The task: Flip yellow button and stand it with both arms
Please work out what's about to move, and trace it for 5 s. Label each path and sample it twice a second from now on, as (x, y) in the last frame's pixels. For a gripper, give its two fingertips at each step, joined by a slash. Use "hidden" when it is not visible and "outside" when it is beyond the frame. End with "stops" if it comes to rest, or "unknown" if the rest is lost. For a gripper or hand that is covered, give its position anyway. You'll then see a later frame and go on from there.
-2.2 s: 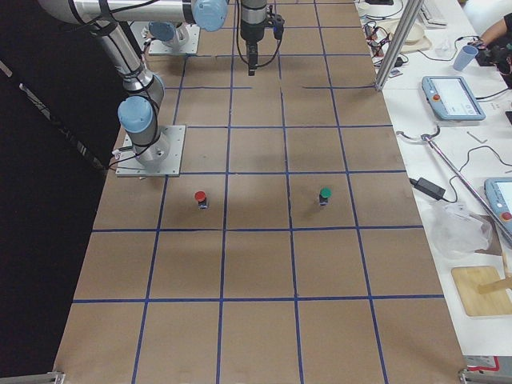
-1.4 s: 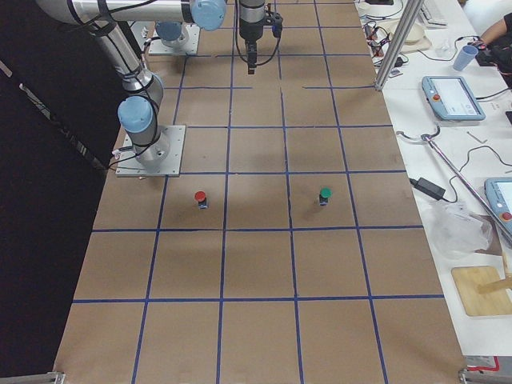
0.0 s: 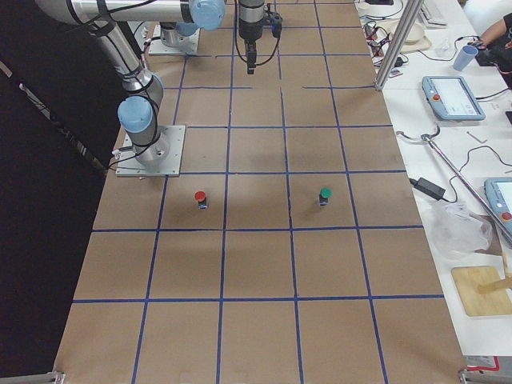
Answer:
robot's left gripper: outside/(253, 6) (255, 2)/(251, 10) (255, 5)/(253, 10) (259, 5)/(257, 8) (262, 6)/(260, 8) (266, 0)/outside outside outside outside outside outside
robot's right gripper: (249, 57)/(251, 74) (249, 57)/(251, 73) (249, 57)/(251, 73) (249, 57)/(251, 73) (249, 57)/(251, 74) (252, 58)/(252, 75) (257, 54)/(250, 71) (260, 39)/(243, 56) (273, 25)/(250, 37) (281, 4)/(256, 13) outside

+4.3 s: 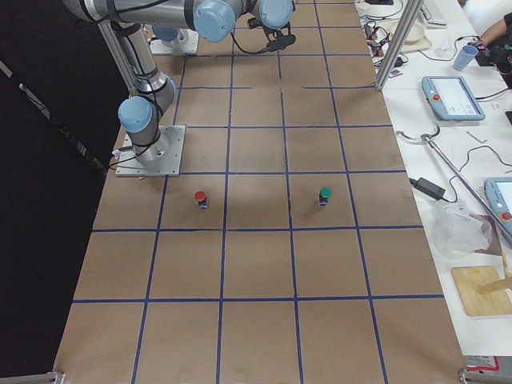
robot's left gripper: outside outside outside outside outside outside outside outside outside outside (273, 0)/outside
robot's right gripper: (282, 12)/(258, 22) outside/(256, 1) outside outside outside outside outside outside outside outside (281, 40)/(272, 47)

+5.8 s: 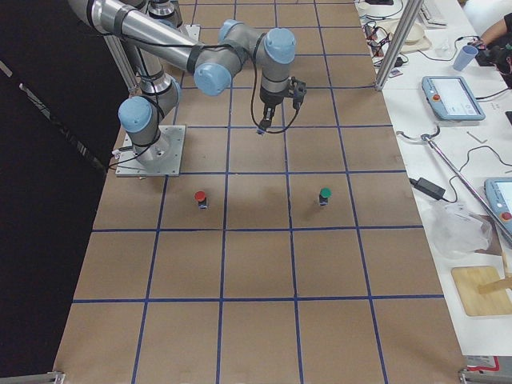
yellow push button: (262, 127) (267, 161) (272, 189) (275, 196) (273, 194) (269, 191) (267, 190) (266, 191) (264, 192) stops
robot's right gripper: (269, 116)/(267, 125) (271, 154)/(270, 163) (274, 183)/(275, 193) (276, 188)/(277, 198) (275, 187)/(276, 197) (269, 182)/(271, 191) (268, 183)/(269, 192) (267, 183)/(268, 193) (263, 184)/(264, 195) (262, 181)/(263, 199) (274, 163)/(272, 186)

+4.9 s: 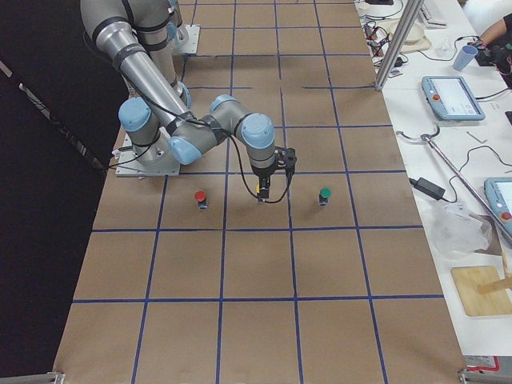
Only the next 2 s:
robot's right gripper: (268, 171)/(267, 195) (284, 126)/(283, 148) (275, 70)/(274, 88) (261, 50)/(260, 67) (248, 50)/(246, 67)

